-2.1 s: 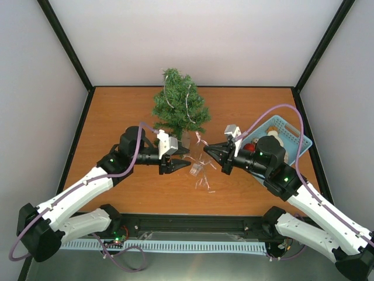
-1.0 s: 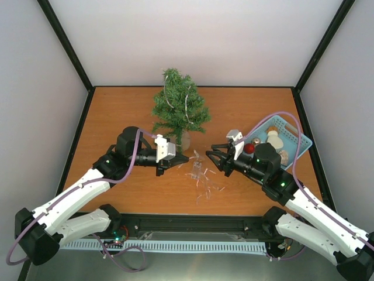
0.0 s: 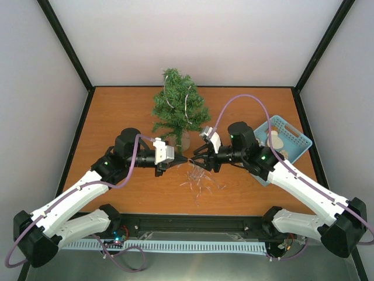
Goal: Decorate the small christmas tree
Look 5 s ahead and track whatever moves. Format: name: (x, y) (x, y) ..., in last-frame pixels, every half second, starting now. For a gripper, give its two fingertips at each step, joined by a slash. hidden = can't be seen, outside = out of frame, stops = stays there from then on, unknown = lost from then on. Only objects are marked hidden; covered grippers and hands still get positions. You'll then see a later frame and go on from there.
string lights with clear battery box: (195, 163) (194, 164) (194, 164) (194, 163) (197, 154) (207, 144) (209, 140) (205, 123) (213, 124) (214, 126) (219, 125)
robot's left gripper: (187, 160)/(187, 160) (186, 163)/(186, 163) (186, 163)/(186, 163) (186, 163)/(186, 163) (185, 166)/(185, 166) (181, 164)/(181, 164) (166, 146)/(166, 146) (145, 107)/(145, 107) (138, 101)/(138, 101) (137, 99)/(137, 99) (136, 83)/(136, 83)
robot's right gripper: (190, 161)/(194, 154) (189, 161)/(191, 154) (189, 166)/(191, 160) (192, 164)/(192, 163) (206, 139)/(207, 138) (241, 119)/(241, 119) (263, 124)/(264, 124) (265, 129)/(266, 129) (325, 130)/(326, 131) (329, 125)/(330, 125) (329, 110)/(330, 111)

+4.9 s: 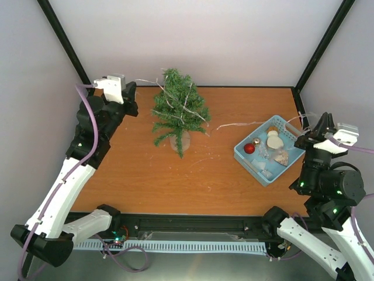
string lights with clear battery box: (217, 125) (234, 119) (201, 134) (193, 146) (187, 136) (186, 135) (190, 131) (194, 128) (198, 125) (200, 122) (200, 121)
robot's left gripper: (134, 84)/(134, 84) (143, 84)/(143, 84) (146, 86)/(146, 86) (148, 87)/(148, 87) (149, 89)/(149, 89) (149, 90)/(149, 90) (147, 91)/(147, 91) (149, 87)/(149, 87) (147, 84)/(147, 84) (145, 80)/(145, 80) (142, 78)/(142, 78)
robot's right gripper: (327, 113)/(328, 113) (352, 91)/(354, 91) (258, 127)/(266, 126) (210, 129)/(216, 125) (182, 136)/(189, 132) (184, 133)/(185, 132) (203, 135)/(204, 135) (217, 116)/(217, 115) (229, 94)/(230, 94) (228, 83)/(229, 83) (229, 75)/(230, 75)

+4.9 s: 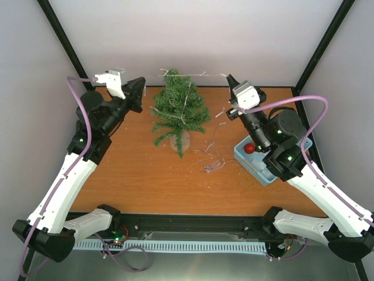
robot's left gripper: (142, 79)/(142, 79) (146, 69)/(146, 69) (154, 68)/(155, 68) (154, 77)/(160, 77) (149, 86)/(157, 87) (152, 91)/(159, 93) (157, 80)/(157, 80) (157, 79)/(160, 79) (148, 83)/(160, 84) (145, 98)/(157, 100) (144, 111)/(154, 115)
robot's right gripper: (229, 77)/(230, 76) (235, 63)/(235, 63) (232, 71)/(232, 70) (236, 80)/(236, 80) (237, 80)/(237, 79) (233, 77)/(233, 76) (236, 74)/(237, 74) (238, 88)/(238, 88) (239, 95)/(239, 95) (236, 92)/(237, 91) (230, 111)/(230, 111)

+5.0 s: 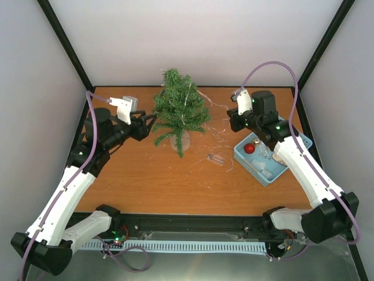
string lights with clear battery box: (205, 127) (202, 132) (202, 133) (202, 134) (201, 134) (200, 135) (199, 135) (196, 136) (189, 138) (183, 137) (181, 133)
robot's left gripper: (145, 112)/(155, 116) (152, 129)/(160, 134) (158, 136)/(165, 141) (149, 132)/(162, 140) (144, 137)/(158, 149) (139, 136)/(154, 147) (137, 135)/(152, 146) (137, 135)/(152, 145) (145, 138)/(158, 147) (154, 146)/(163, 155) (158, 154)/(165, 162)
robot's right gripper: (228, 113)/(228, 113) (207, 126)/(208, 126) (193, 129)/(196, 127) (209, 147)/(217, 134) (211, 145)/(216, 133) (206, 143)/(209, 133) (206, 138)/(208, 132) (204, 137)/(205, 136) (203, 155)/(204, 154) (190, 154)/(190, 154) (181, 147)/(181, 147)

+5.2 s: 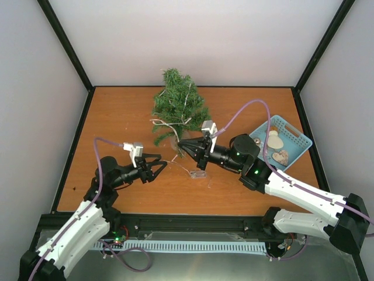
string lights with clear battery box: (179, 132) (180, 128) (181, 126) (181, 126) (184, 138) (186, 146) stops
robot's left gripper: (161, 157)/(167, 163) (169, 157)/(173, 163) (174, 154)/(178, 159) (178, 153)/(181, 156) (174, 152)/(174, 152) (162, 154)/(171, 158) (162, 160)/(172, 165) (168, 165)/(173, 167) (170, 165)/(178, 168) (170, 158)/(170, 158) (173, 160)/(179, 163)
robot's right gripper: (179, 144)/(180, 143) (180, 138)/(181, 138) (180, 136)/(181, 136) (180, 136)/(180, 136) (182, 142)/(186, 138) (195, 151)/(200, 146) (204, 149)/(210, 143) (209, 151)/(215, 144) (212, 151)/(219, 145) (216, 153)/(223, 146) (217, 153)/(225, 147)

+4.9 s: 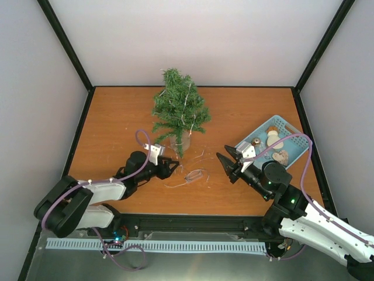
string lights with clear battery box: (187, 148) (186, 148) (185, 148) (182, 148) (181, 147) (179, 146) (178, 146) (179, 145) (182, 145) (187, 145) (192, 145)
robot's left gripper: (172, 160)/(179, 163) (177, 161)/(177, 161) (165, 151)/(165, 151) (154, 138)/(154, 138) (152, 135)/(152, 135) (154, 136)/(154, 136) (155, 137)/(155, 137) (155, 136)/(155, 136) (153, 135)/(153, 135) (148, 132)/(148, 132) (144, 138)/(144, 138)
robot's right gripper: (217, 153)/(225, 147) (218, 154)/(225, 147) (220, 154)/(227, 147) (220, 155)/(228, 148) (200, 165)/(206, 159) (199, 173)/(202, 165) (205, 175)/(207, 166) (203, 171)/(203, 169) (217, 149)/(217, 148) (224, 147)/(224, 147) (229, 154)/(229, 154)

